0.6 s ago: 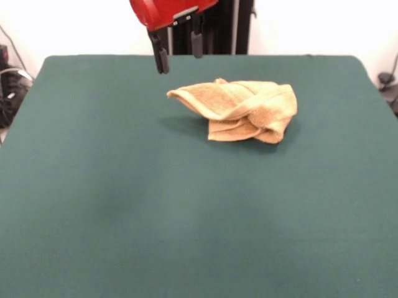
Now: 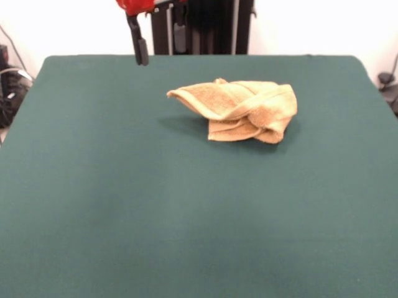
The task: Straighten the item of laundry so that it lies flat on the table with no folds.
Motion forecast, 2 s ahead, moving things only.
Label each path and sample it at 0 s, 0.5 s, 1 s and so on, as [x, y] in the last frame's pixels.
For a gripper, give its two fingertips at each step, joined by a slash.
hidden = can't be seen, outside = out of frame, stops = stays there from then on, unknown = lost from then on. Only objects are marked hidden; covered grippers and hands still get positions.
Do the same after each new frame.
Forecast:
red robot gripper with black fingers: [143, 65]/[181, 52] [132, 67]/[171, 55] [128, 74]/[167, 62] [126, 79]/[166, 68] [132, 83]/[171, 71]

